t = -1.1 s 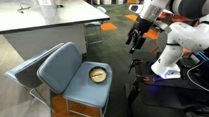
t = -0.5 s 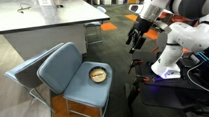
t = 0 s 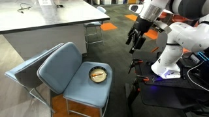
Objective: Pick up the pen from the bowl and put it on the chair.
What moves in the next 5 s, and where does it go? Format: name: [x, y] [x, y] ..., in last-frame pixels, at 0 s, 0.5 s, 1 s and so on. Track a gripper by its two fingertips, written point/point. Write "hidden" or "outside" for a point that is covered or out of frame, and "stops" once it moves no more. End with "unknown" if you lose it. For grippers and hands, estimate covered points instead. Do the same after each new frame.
gripper: [127, 44]/[130, 53] [120, 44]/[122, 52] [105, 53]/[108, 61] [95, 60]/[98, 67] [94, 61]/[96, 68] [97, 65]/[99, 72] [95, 68]/[97, 75] [95, 72]/[97, 78] [94, 73]/[94, 76] [94, 74]/[94, 75] [92, 74]/[93, 76]

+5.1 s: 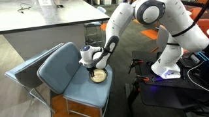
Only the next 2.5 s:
orange and white pen: [97, 75] [93, 81] [87, 85] [84, 88] stops
gripper: [92, 75]/[93, 76] [89, 81]/[90, 83] [82, 84]/[82, 85] [80, 87]/[80, 89] [76, 81]/[77, 87] [79, 78]/[80, 85]

